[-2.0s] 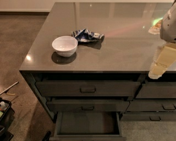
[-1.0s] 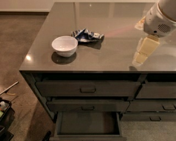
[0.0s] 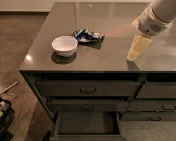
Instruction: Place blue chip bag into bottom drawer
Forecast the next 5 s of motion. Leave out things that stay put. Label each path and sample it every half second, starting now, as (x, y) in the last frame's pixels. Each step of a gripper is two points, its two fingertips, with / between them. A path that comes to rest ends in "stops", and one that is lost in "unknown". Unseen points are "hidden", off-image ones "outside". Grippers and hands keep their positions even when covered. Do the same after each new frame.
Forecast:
robot gripper: (130, 59)/(133, 24) (118, 49)/(120, 16) (105, 43)/(107, 12) (96, 40)/(98, 12) (94, 42)/(97, 15) (91, 43)/(96, 18) (88, 45)/(94, 22) (86, 46)/(92, 27) (85, 42)/(89, 29) (85, 38)/(88, 32) (88, 35)/(90, 31)

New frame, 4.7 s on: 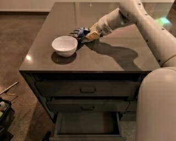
blue chip bag: (84, 35) (86, 34) (93, 28) (99, 23) (102, 22) (100, 35) (98, 40) (99, 45) (103, 58) (108, 77) (112, 90)
robot gripper: (86, 37)/(88, 32) (89, 34)/(90, 30) (95, 28)/(96, 24) (101, 22)/(103, 18) (105, 21)/(107, 17) (102, 35)/(103, 31) (100, 40)/(101, 36) (100, 44)/(102, 40) (105, 58)/(107, 54) (110, 78)/(112, 75) (114, 91)/(115, 88)

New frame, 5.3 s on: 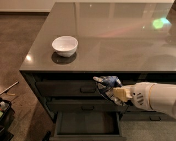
blue chip bag: (112, 90) (106, 103) (97, 117) (98, 118) (99, 120) (101, 122) (103, 123) (102, 123) (102, 122) (103, 122) (104, 123)
robot gripper: (113, 91)/(115, 88) (108, 103)/(110, 101) (98, 118)/(100, 116) (99, 119)/(101, 117) (100, 120)/(102, 118) (102, 122)/(103, 120) (103, 124)/(105, 122) (103, 123)/(104, 121) (103, 122)/(104, 120) stops

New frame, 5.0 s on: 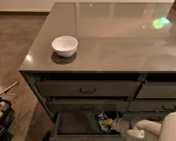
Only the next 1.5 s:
robot gripper: (104, 122)/(105, 121) (104, 122)/(105, 121) (102, 121)/(105, 124) (101, 120)/(106, 126)

